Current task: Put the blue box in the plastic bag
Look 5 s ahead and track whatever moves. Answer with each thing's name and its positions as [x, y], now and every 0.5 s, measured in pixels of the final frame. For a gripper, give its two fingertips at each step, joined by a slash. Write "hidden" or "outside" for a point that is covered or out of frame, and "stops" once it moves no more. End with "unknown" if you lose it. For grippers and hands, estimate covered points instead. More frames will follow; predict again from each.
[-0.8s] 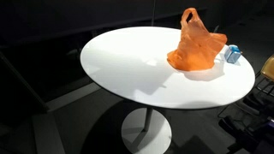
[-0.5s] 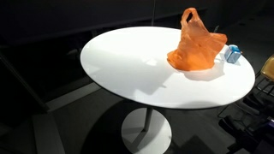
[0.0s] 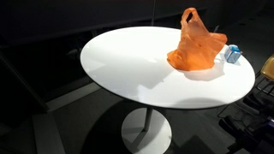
blue box: [232, 54] [232, 54] [232, 54] [232, 54] [232, 54] [232, 54] [232, 54] [232, 54] [232, 54] [232, 40] [226, 25]
black robot gripper: outside outside outside outside [244, 13]/[271, 10] [234, 28]/[262, 30] [227, 38]/[250, 42] [224, 44]/[248, 48] [226, 49]/[241, 53] [226, 38]/[239, 40] [220, 24]/[233, 26]

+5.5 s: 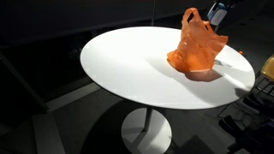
blue box: [217, 14] [211, 8] [209, 12] [208, 26] [205, 42] [203, 47] [201, 50] [199, 53] [197, 55] stops
black robot gripper: [211, 12]/[224, 15] [205, 5]/[218, 8] [203, 9]/[216, 12] [202, 23]/[215, 26] [201, 36]/[213, 39] [200, 39]/[212, 42] [199, 39]/[212, 42] [197, 39]/[213, 42] [195, 38]/[214, 42] [212, 25]/[234, 26] [227, 13]/[252, 12]

